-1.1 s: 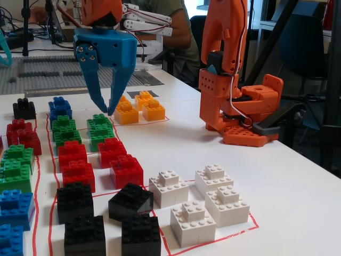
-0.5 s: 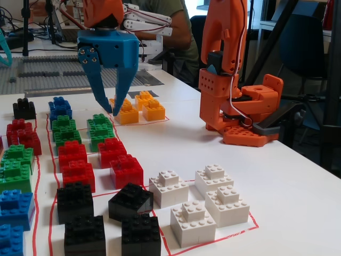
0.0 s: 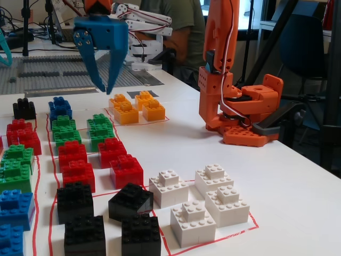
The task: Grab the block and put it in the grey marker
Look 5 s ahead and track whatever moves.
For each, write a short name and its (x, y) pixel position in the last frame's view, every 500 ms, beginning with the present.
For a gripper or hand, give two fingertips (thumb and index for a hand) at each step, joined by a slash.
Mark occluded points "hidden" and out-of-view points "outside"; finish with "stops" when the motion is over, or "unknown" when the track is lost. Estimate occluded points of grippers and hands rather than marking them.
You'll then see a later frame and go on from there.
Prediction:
blue block: (61, 117) (61, 117) (61, 117) (61, 117) (61, 117) (61, 117) (65, 117) (73, 116) (89, 105) (111, 87) (133, 69)
gripper: (106, 95)/(106, 95) (84, 77)/(79, 76) (82, 88)/(62, 85) (78, 97)/(52, 95) (79, 112)/(51, 112) (76, 114)/(47, 113) (78, 119)/(58, 118) (79, 119)/(64, 120) (80, 98)/(64, 97) (105, 67)/(91, 66) (134, 59)/(123, 58)

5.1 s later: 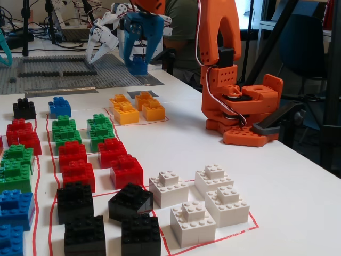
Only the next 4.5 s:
blue block: (137, 66) (139, 73) (140, 81) (141, 87) stops
human hand: outside outside outside outside outside outside outside outside (15, 193)/(47, 220) (8, 196)/(40, 228)
gripper: (141, 65)/(130, 65) (151, 80)/(141, 80) (147, 87)/(136, 87) (146, 82)/(128, 83) (159, 64)/(145, 64) (135, 78)/(133, 78) (125, 99)/(125, 99) (118, 101)/(118, 101) (114, 97)/(114, 97) (116, 101)/(116, 101)

